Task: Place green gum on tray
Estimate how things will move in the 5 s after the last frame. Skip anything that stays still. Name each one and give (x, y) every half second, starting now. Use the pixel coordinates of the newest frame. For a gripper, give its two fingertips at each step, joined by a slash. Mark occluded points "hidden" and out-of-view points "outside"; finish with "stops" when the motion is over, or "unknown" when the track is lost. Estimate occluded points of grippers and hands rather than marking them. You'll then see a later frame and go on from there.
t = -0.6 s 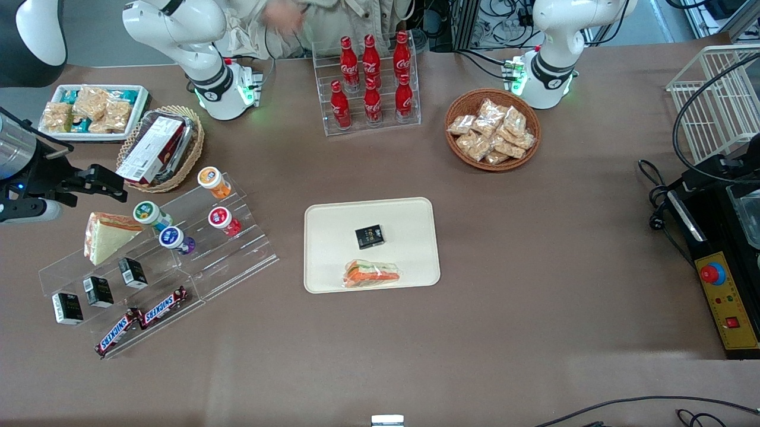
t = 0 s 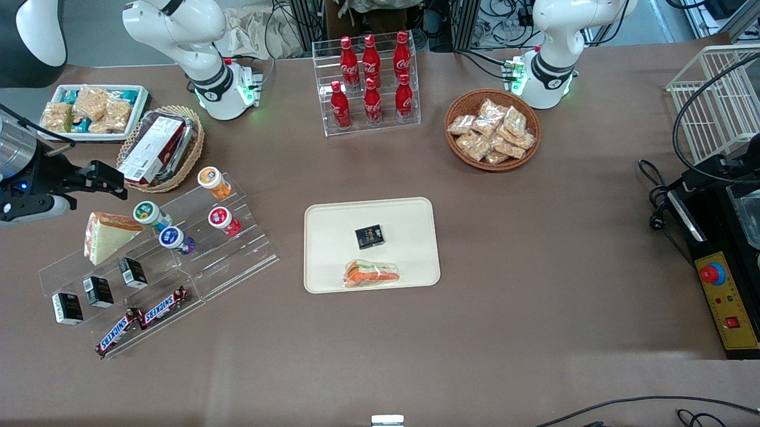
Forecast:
green gum bottle: (152, 216) (152, 216) (152, 216) (152, 216) (151, 216) (153, 214) (171, 188) (189, 163) (270, 185) (313, 213) (319, 219)
gripper: (79, 204)/(125, 195) (72, 206)/(116, 194) (108, 216)/(146, 205) (129, 217)/(164, 209) (141, 219)/(163, 214) (134, 216)/(156, 211) (100, 188)/(126, 182) (170, 157)/(197, 155) (263, 183)/(287, 186) (309, 207)/(329, 212) (311, 220)/(329, 225)

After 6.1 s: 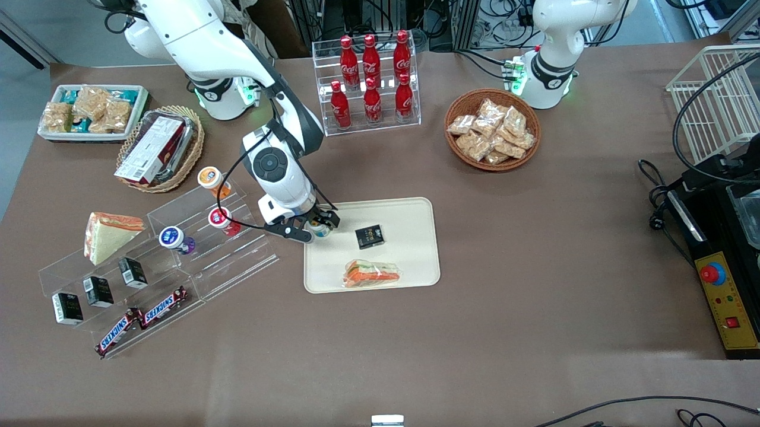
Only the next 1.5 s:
gripper: (304, 220)/(333, 227) (295, 192)/(330, 198) (257, 154)/(301, 153) (134, 178)/(179, 171)

